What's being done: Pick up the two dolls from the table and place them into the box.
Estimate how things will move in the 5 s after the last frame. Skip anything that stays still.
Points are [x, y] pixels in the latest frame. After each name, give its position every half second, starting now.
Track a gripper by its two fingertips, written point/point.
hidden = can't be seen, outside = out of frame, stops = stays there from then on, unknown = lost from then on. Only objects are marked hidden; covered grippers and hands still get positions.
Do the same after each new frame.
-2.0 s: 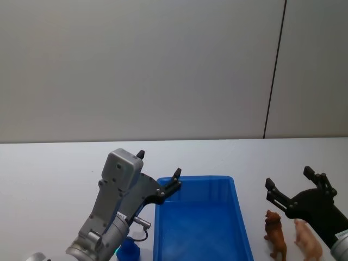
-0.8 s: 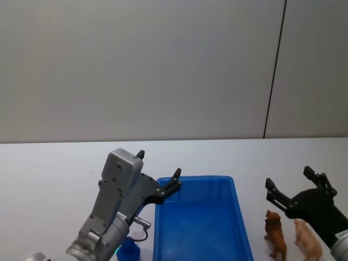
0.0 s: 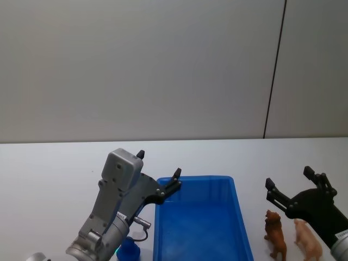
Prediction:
pink toy pig: [308, 240] [308, 240] [308, 240] [308, 240] [308, 240] [308, 239] [302, 235] [276, 222] [251, 209] [228, 203] [219, 222]
robot's right gripper: [268, 182]/[304, 170] [274, 184]/[310, 173] [287, 196]/[324, 188] [298, 217]/[335, 209] [296, 237]/[331, 228] [296, 247]/[319, 241] [300, 242]/[313, 238] [291, 218]/[305, 213] [253, 207]/[265, 201] [219, 211]/[232, 204] [212, 213]/[239, 197]

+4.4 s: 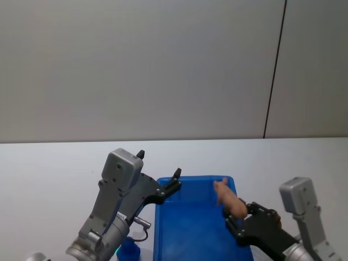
pink toy pig: [230, 199] [221, 218] [212, 237] [204, 252] stops
brown toy lion: [276, 235] [276, 235] [276, 235] [276, 235] [276, 235] [275, 233] [275, 232] [272, 209] [248, 192] [215, 217] [215, 227]
robot's right gripper: [224, 211]/[236, 203] [211, 213]/[234, 199] [230, 213]/[262, 197] [258, 221]/[293, 209] [266, 238]/[300, 227] [264, 251]/[288, 243] [271, 249]/[280, 246] [269, 225]/[278, 222] [245, 210]/[253, 205] [214, 207]/[228, 198] [215, 203]/[243, 188]

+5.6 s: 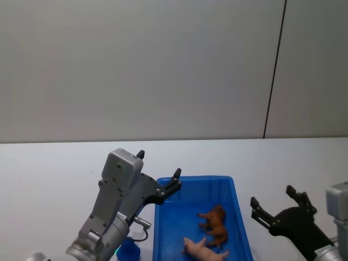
round blue toy: [128, 251] [128, 251] [128, 251] [128, 251] [128, 251] [128, 250] [127, 250] [127, 244] [129, 234] [145, 208] [170, 221]
robot's left gripper: [141, 153]/[176, 170] [138, 154]/[173, 171] [117, 169]/[153, 183] [105, 188]/[140, 202] [104, 208]/[136, 222] [107, 222]/[137, 236] [115, 232]/[135, 242] [120, 236]/[128, 240] [124, 224]/[131, 227] [141, 195]/[145, 197] [170, 174]/[184, 185]
robot's right gripper: [253, 200]/[287, 189] [265, 201]/[300, 191] [269, 201]/[305, 191] stops

